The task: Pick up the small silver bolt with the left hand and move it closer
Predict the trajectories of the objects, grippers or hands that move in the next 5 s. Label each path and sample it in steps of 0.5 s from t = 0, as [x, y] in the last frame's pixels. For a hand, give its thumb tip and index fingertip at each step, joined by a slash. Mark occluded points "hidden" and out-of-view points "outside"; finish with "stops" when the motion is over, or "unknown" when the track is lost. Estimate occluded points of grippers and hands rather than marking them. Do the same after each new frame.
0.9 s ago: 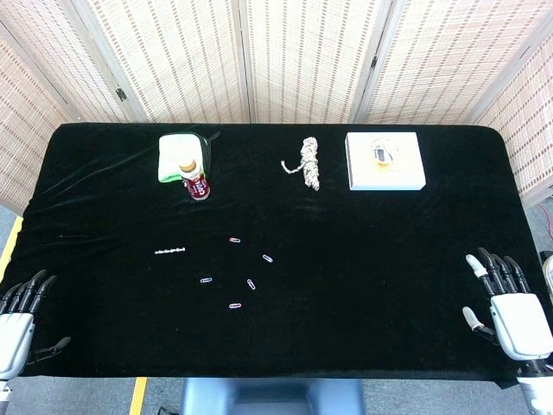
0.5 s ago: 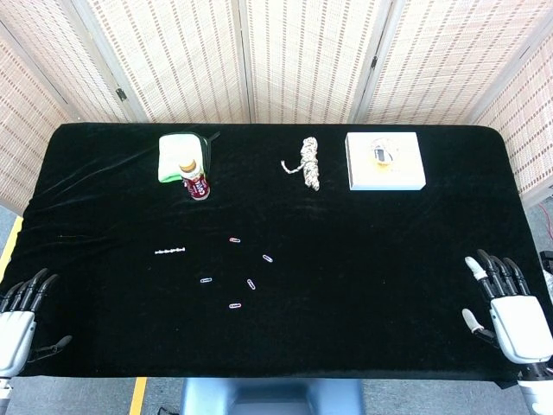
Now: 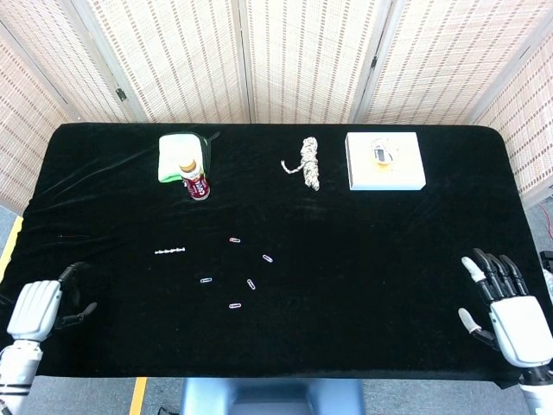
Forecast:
small silver bolt: [170, 251] [170, 251] [170, 251] [170, 251] [170, 251] [168, 250] [170, 250] [178, 260] [188, 270] [197, 277] [194, 284]
left hand: [96, 304]/[88, 265] [118, 276]/[113, 257] [147, 259]/[143, 244] [165, 257]/[162, 245] [169, 258]/[167, 248] [164, 255]/[162, 247] [166, 254]/[164, 246] [172, 264]/[170, 256] [181, 274]/[180, 265] [190, 281]/[189, 272] [188, 289]/[186, 280]
right hand: [461, 310]/[463, 259] [463, 301]/[468, 248] [465, 298]/[471, 245] [469, 298]/[476, 245] [471, 296]/[479, 243] [472, 295]/[480, 242] [469, 296]/[476, 242] [468, 303]/[474, 249] [478, 328]/[487, 274] [483, 334]/[494, 281] [481, 330]/[492, 276]

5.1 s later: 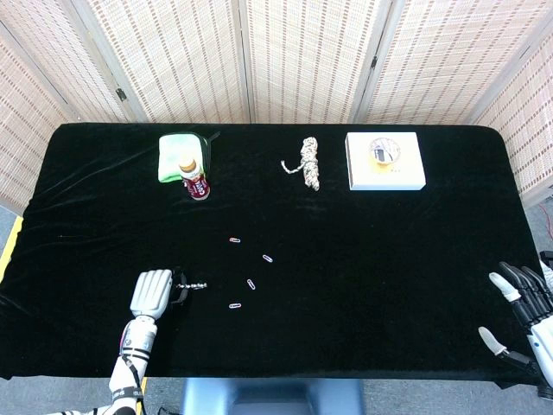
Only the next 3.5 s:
small silver bolt: [192, 286] [211, 301] [225, 305] [221, 302] [164, 275] [173, 276] [179, 281] [179, 281]
blue paper clip: [199, 287] [218, 302] [232, 305] [228, 303] [171, 275] [180, 275] [185, 279] [185, 279]
pink paper clip: [235, 305] [235, 305] [234, 305] [229, 302] [172, 274] [181, 274] [185, 278] [185, 278]
left hand: [186, 291]/[184, 282] [205, 306]/[204, 297] [217, 310]/[217, 300] [214, 306]/[213, 297] [158, 282]/[156, 271] [167, 283]/[163, 265] [158, 295]/[149, 241] [104, 305]/[86, 246]
right hand: [480, 329]/[491, 275] [490, 339]/[505, 285] [499, 347]/[518, 294] [498, 348]/[516, 297] [486, 340]/[499, 287] [485, 336]/[497, 282] [484, 332]/[497, 279] [477, 323]/[486, 269]

